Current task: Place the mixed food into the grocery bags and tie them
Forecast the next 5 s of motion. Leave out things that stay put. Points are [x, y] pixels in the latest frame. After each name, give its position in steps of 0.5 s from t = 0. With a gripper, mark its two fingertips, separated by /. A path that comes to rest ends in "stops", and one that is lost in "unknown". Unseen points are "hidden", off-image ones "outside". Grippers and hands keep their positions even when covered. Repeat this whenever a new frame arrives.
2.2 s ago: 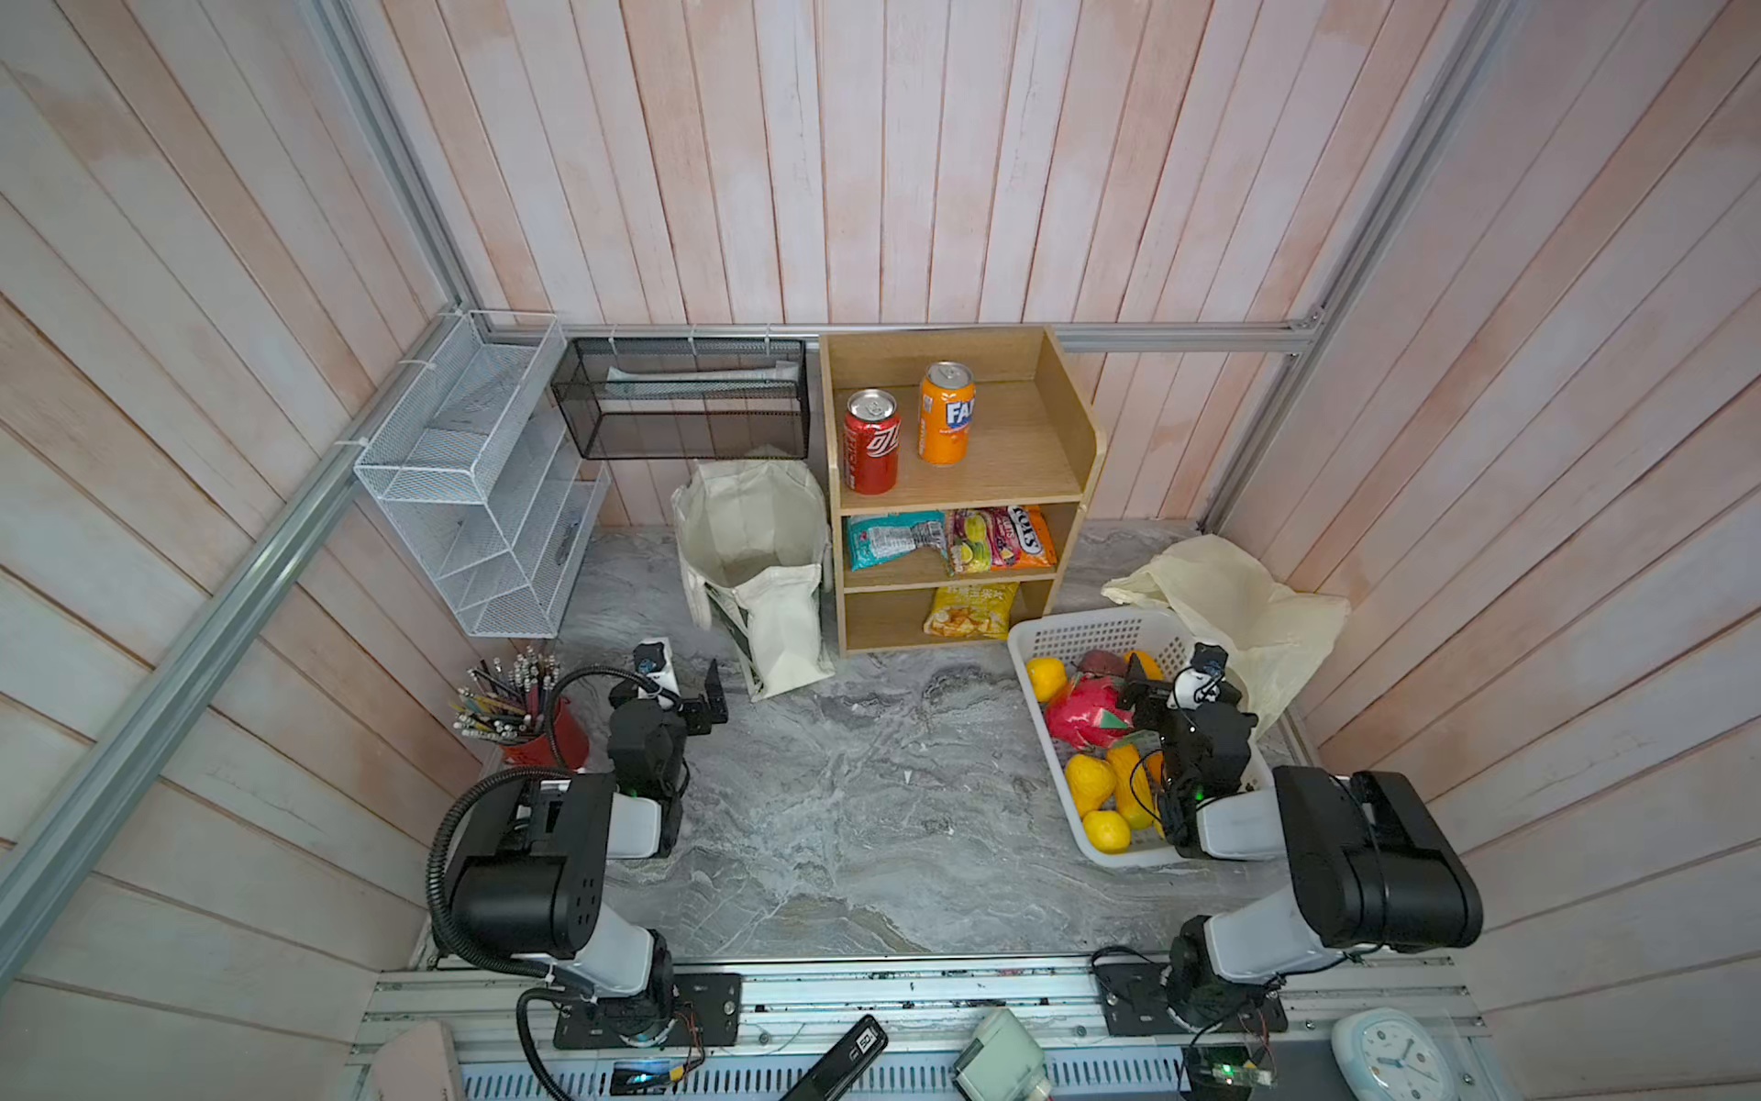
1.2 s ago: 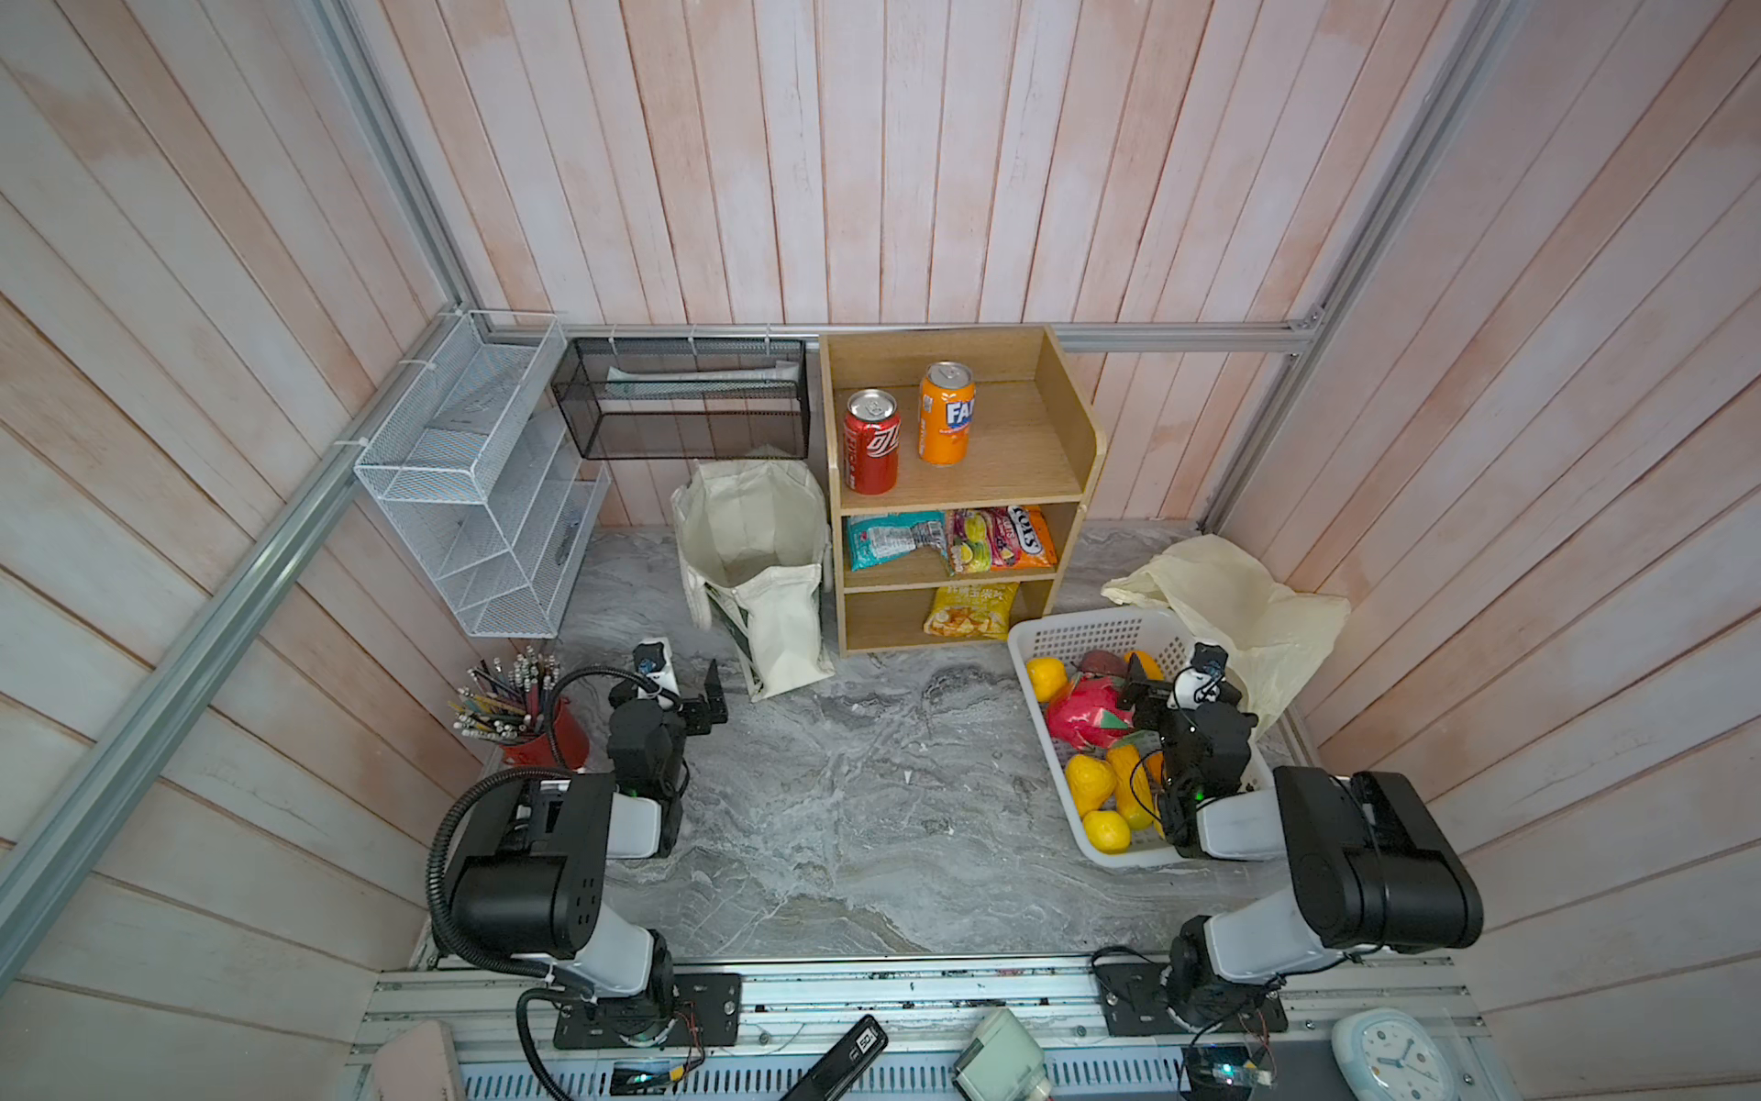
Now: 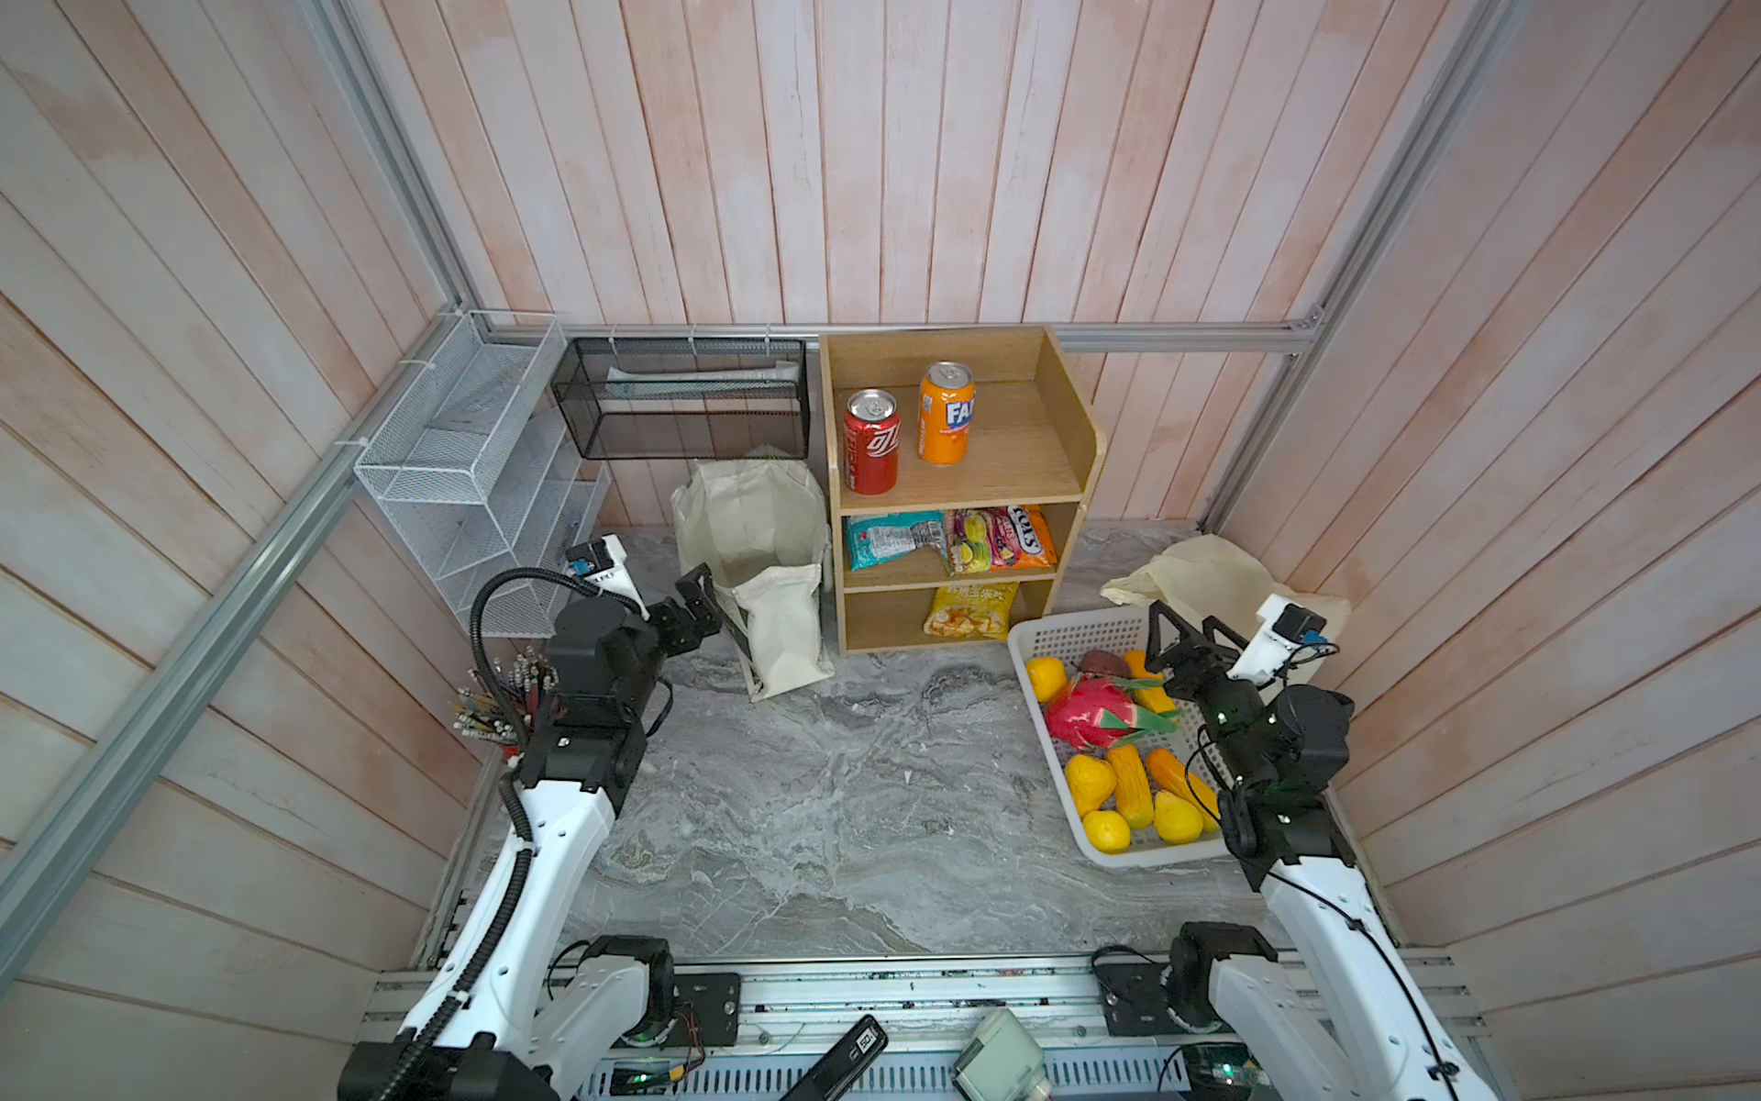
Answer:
cream canvas tote bag: [757, 570] [757, 570] [757, 570] [758, 572] [761, 584] [772, 630] [802, 688] [808, 690] [812, 691] [822, 705] [831, 716]
robot's left gripper: [639, 592]/[705, 570] [688, 560]/[759, 558] [751, 544]/[814, 575] [754, 558]/[813, 593] [786, 589]/[787, 589] [800, 640]/[800, 640] [819, 710]/[847, 732] [696, 630]/[770, 630] [710, 675]/[742, 671] [747, 673]/[748, 673] [753, 666]/[764, 666]
robot's right gripper: [1156, 604]/[1205, 619] [1007, 615]/[1053, 612] [987, 623]/[1035, 615] [988, 628]/[1038, 618] [998, 619]/[1054, 609] [957, 617]/[1010, 603] [900, 608]/[953, 589] [863, 605]/[914, 581] [873, 616]/[884, 610] [881, 665]/[882, 665] [895, 660]/[936, 644]

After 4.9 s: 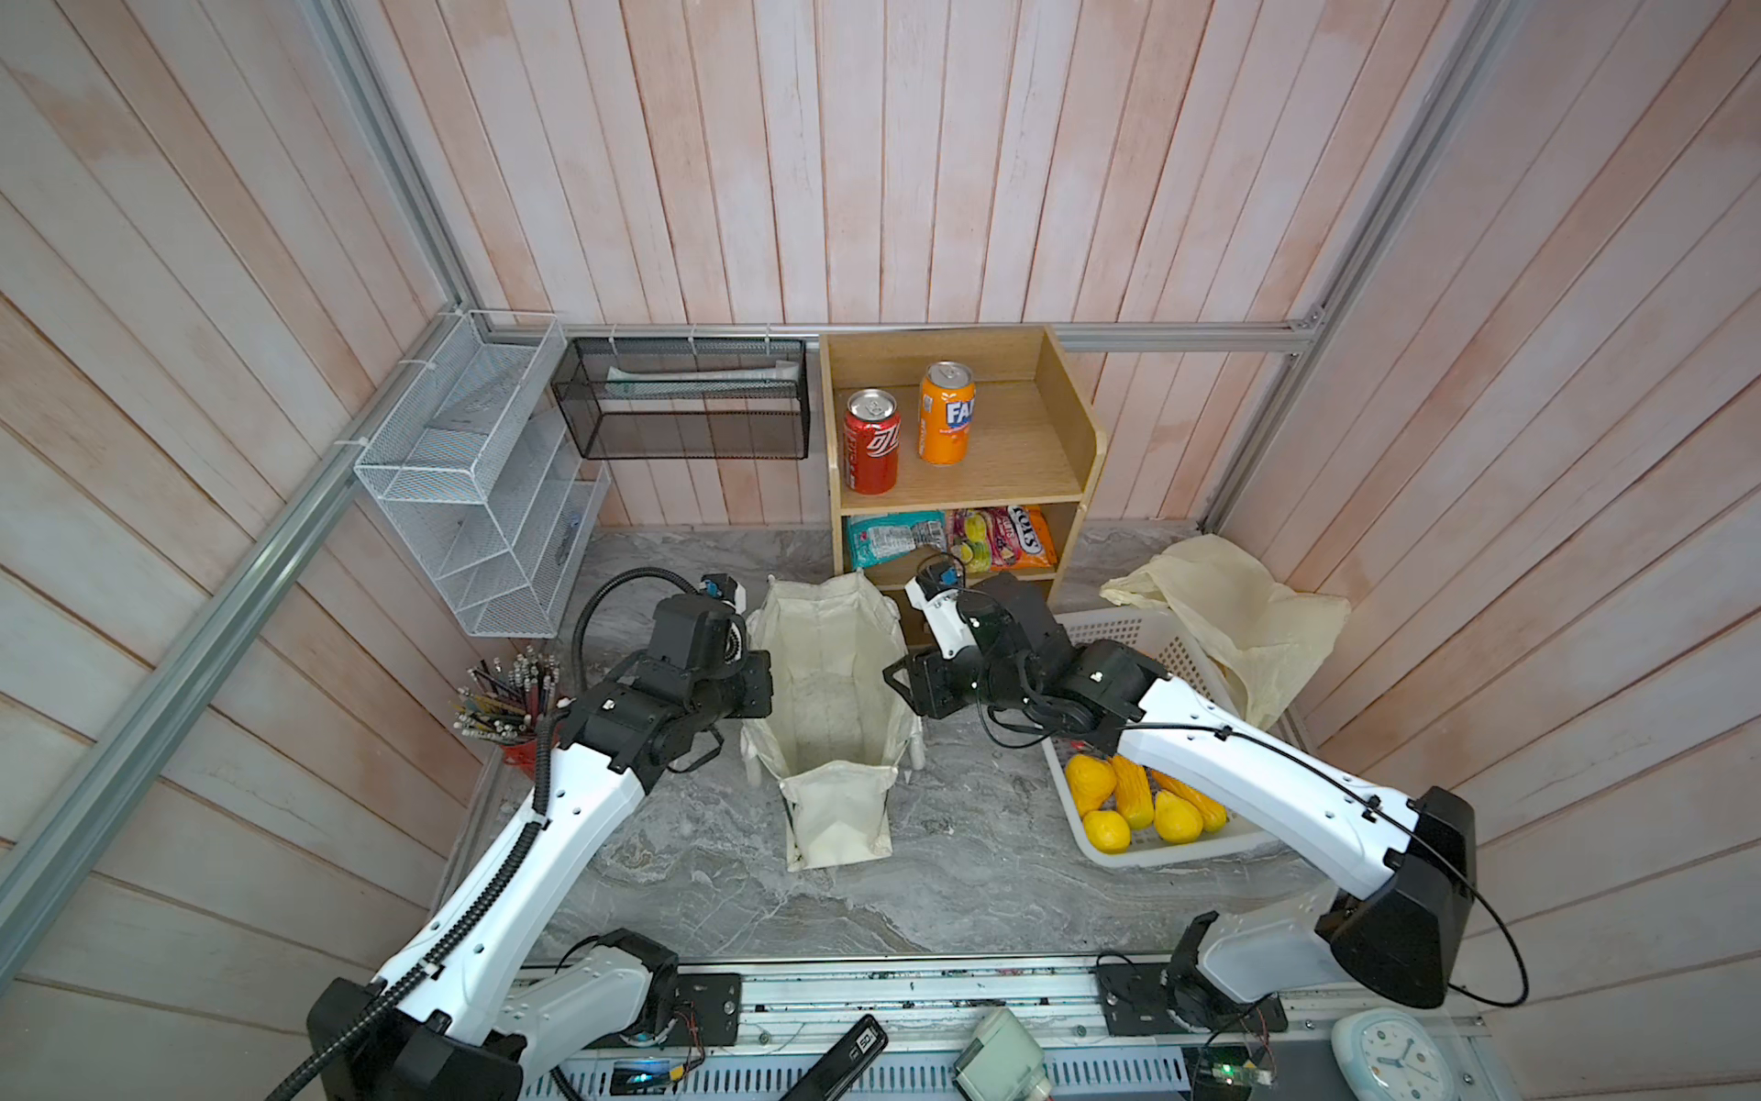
red cola can: [872, 440] [872, 440] [872, 440] [872, 440] [872, 440] [872, 440] [870, 438] [870, 446] [870, 473] [856, 613] [828, 655]
robot's left gripper: [757, 670]/[758, 670] [732, 654]/[787, 654] [700, 637]/[775, 632] [660, 626]/[736, 612] [656, 624]/[732, 609] [663, 625]/[737, 610] [664, 629]/[738, 613] [669, 629]/[742, 614] [684, 638]/[754, 624] [708, 659]/[769, 646] [754, 656]/[755, 656]
robot's right gripper: [886, 674]/[918, 660] [988, 525]/[1046, 524] [948, 412]/[995, 403] [874, 427]/[922, 414] [844, 433]/[895, 417] [838, 434]/[887, 418] [839, 432]/[881, 417] [839, 440]/[880, 424] [833, 460]/[877, 437] [825, 620]/[860, 590] [804, 659]/[834, 624]

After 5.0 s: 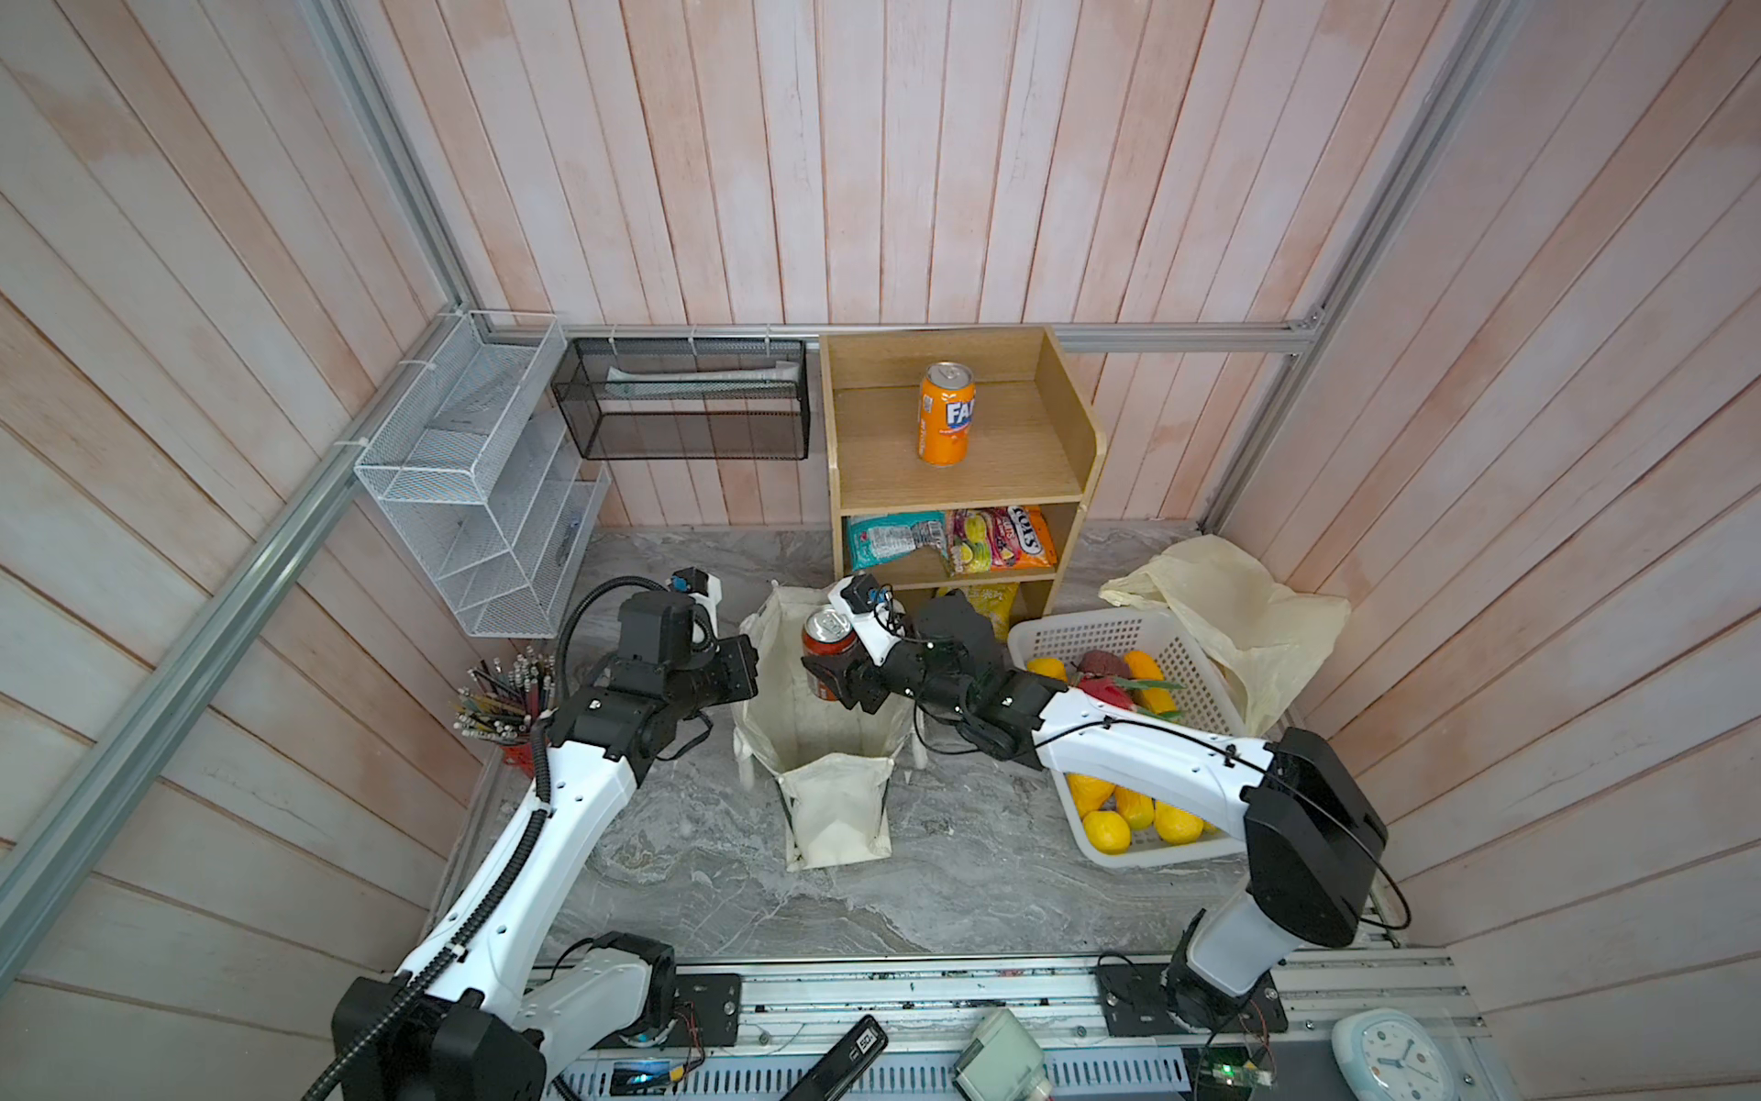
cream canvas tote bag: [828, 721] [828, 721] [828, 721] [828, 720] [826, 716] [826, 716] [824, 716] [812, 712] [790, 705] stops
red cola can: [828, 655] [817, 688] [812, 702] [812, 701] [814, 696] [814, 694] [813, 694] [803, 693] [785, 692] stops
robot's left gripper: [754, 656]/[755, 656] [757, 655]/[758, 655] [761, 656]/[762, 656] [761, 656]/[762, 656] [759, 655]/[760, 655] [757, 655]/[758, 655] [757, 655]/[758, 655] [742, 649]/[743, 649] [710, 644]/[710, 643] stops
robot's right gripper: [804, 659]/[834, 624] [797, 697]/[825, 664] [794, 712]/[820, 680] [796, 713]/[827, 675] [788, 656]/[826, 615] [887, 622]/[933, 597] [894, 648]/[927, 634] [875, 635]/[877, 634] [851, 630]/[857, 628] [947, 570]/[974, 572] [943, 568]/[965, 583]

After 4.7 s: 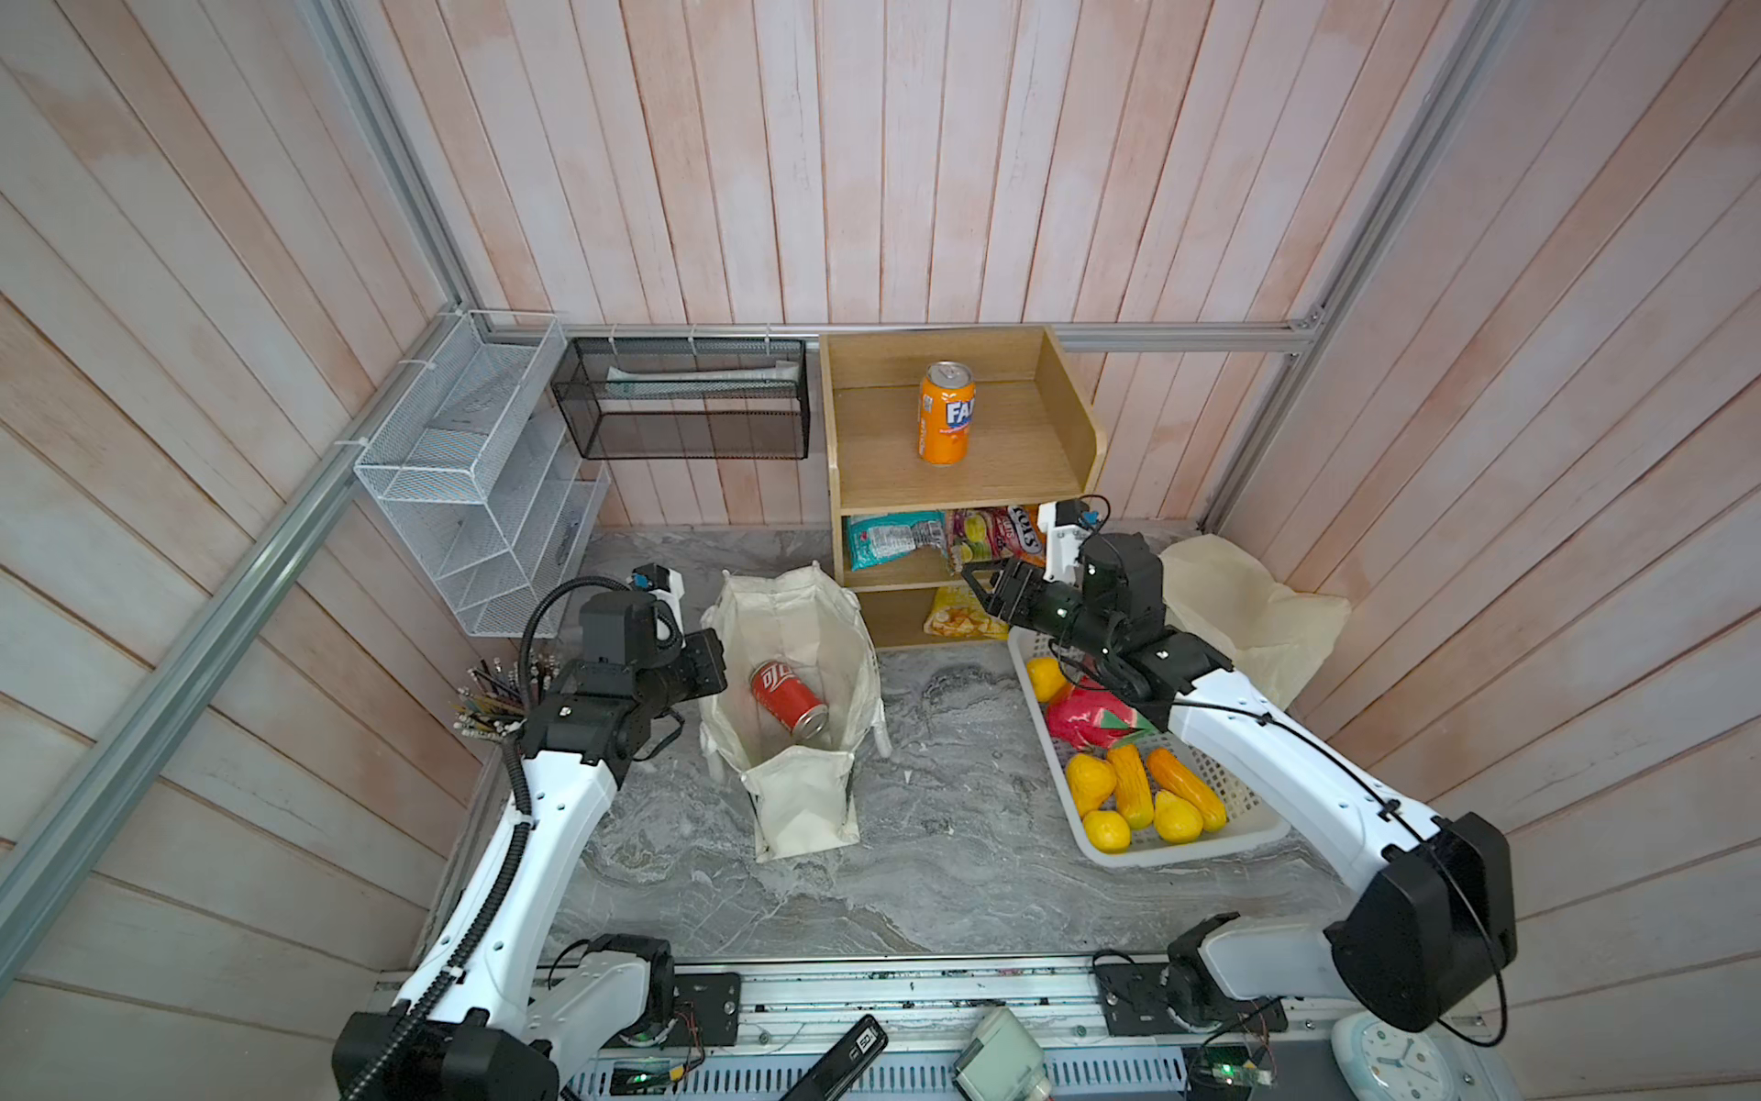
teal snack packet: [897, 539] [897, 539] [897, 539] [897, 539] [901, 543] [910, 551] [919, 559] [933, 572] [875, 564] [838, 623] [802, 681]
robot's right gripper: [963, 569]/[989, 578] [928, 565]/[948, 582] [898, 540]/[917, 562] [900, 535]/[916, 559] [900, 539]/[907, 548] [904, 549]/[904, 550] [932, 564]/[932, 564] [948, 580]/[949, 581] [892, 572]/[893, 572] [839, 634]/[839, 633] [801, 692]/[801, 691]

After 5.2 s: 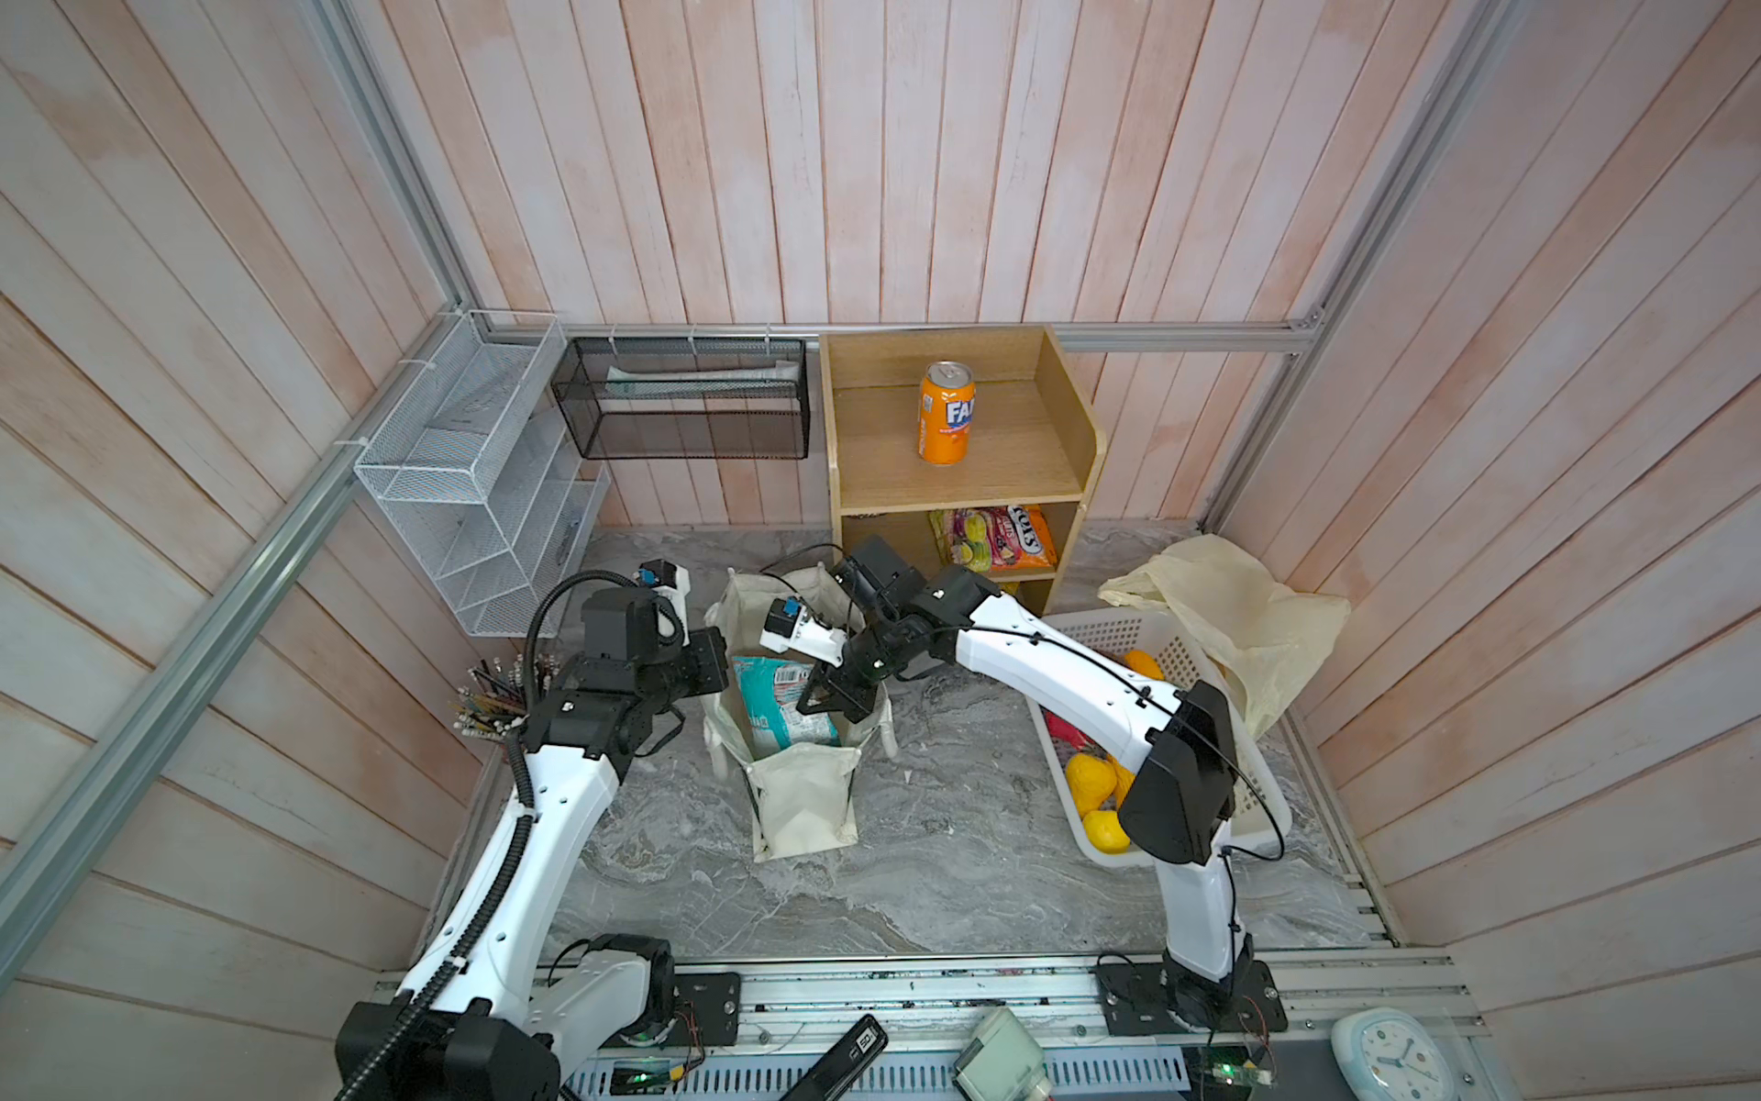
cream canvas tote bag: [795, 707] [798, 707] [797, 707] [796, 707] [775, 704] [724, 687] [683, 669] stops
red cola can: hidden [787, 696] [787, 696] [787, 696] [779, 693] [735, 679] [704, 664] [702, 666] hidden hidden hidden
teal snack packet: [787, 705] [783, 726] [788, 735] [789, 735] [781, 733] [738, 717] [704, 700] [702, 701] hidden hidden hidden
robot's left gripper: [722, 645]/[722, 644] [722, 645]/[722, 644] [722, 644]/[722, 644] [721, 644]/[722, 644] [709, 646]/[710, 646] [630, 622]/[631, 622] [599, 601]/[600, 601] [565, 582]/[623, 555] [588, 558]/[654, 531] [731, 586]/[797, 580] [842, 618]/[911, 630]
robot's right gripper: [798, 713]/[798, 711] [794, 749]/[800, 731] [797, 722]/[809, 693] [852, 661]/[879, 633] [846, 648]/[847, 647] [786, 627]/[786, 627] [742, 611]/[743, 611] [735, 602]/[767, 592] [923, 563]/[955, 558] [1187, 579]/[1224, 607] [1287, 637]/[1320, 688]

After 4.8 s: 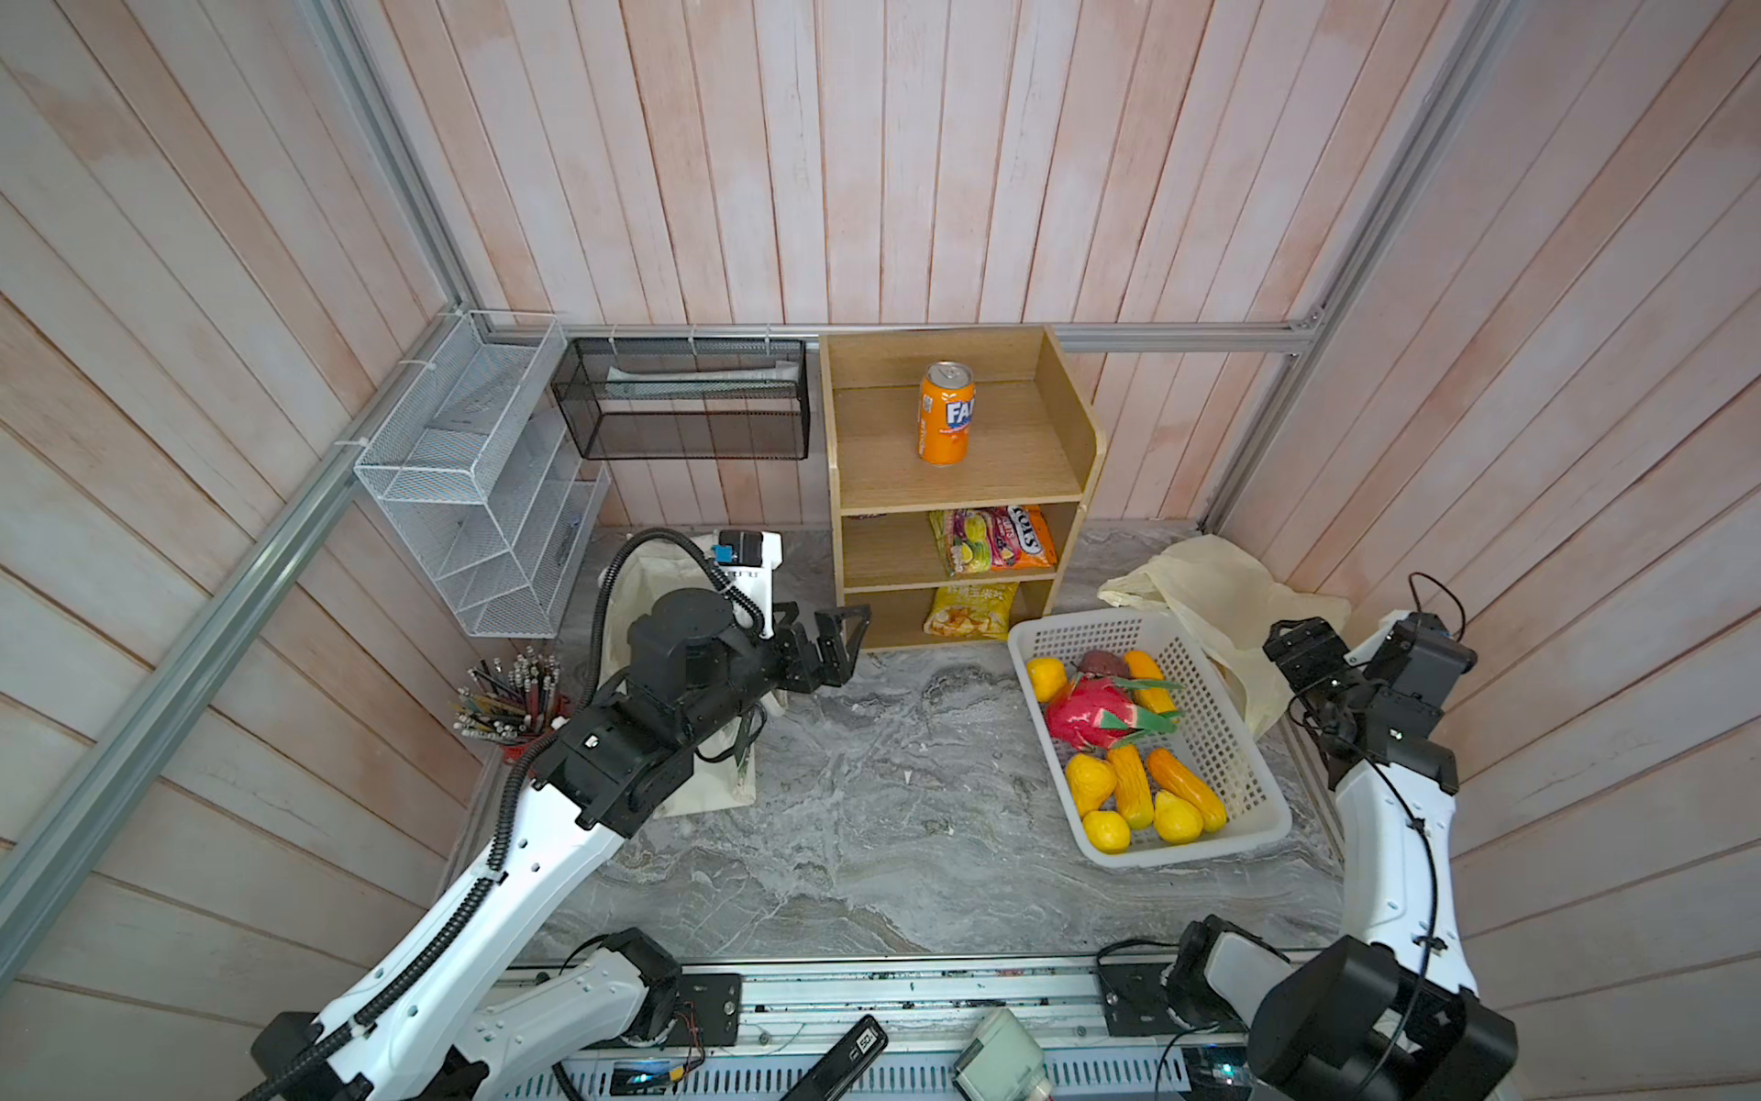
pale yellow plastic bag: [1236, 617] [1236, 617] [1232, 611] [1232, 599] [1239, 564] [1206, 565] [1045, 613] [965, 629] [953, 630] [948, 644] [932, 693]
robot's left gripper: [800, 607]/[868, 612] [852, 622]/[922, 637] [858, 623]/[927, 637] [860, 624]/[929, 637] [853, 619]/[924, 632] [852, 624]/[923, 636] [868, 620]/[934, 652] [836, 655]/[891, 692] [852, 653]/[904, 691] [895, 662]/[903, 669] [899, 693]/[899, 693]
robot's right gripper: [1276, 625]/[1310, 671] [1288, 649]/[1321, 701] [1279, 648]/[1301, 683] [1289, 621]/[1290, 623] [1287, 520]/[1287, 521] [1248, 511]/[1248, 512] [1058, 547]/[1058, 547] [963, 554]/[964, 554] [954, 555]/[954, 555] [957, 567]/[958, 567] [944, 574]/[945, 575]

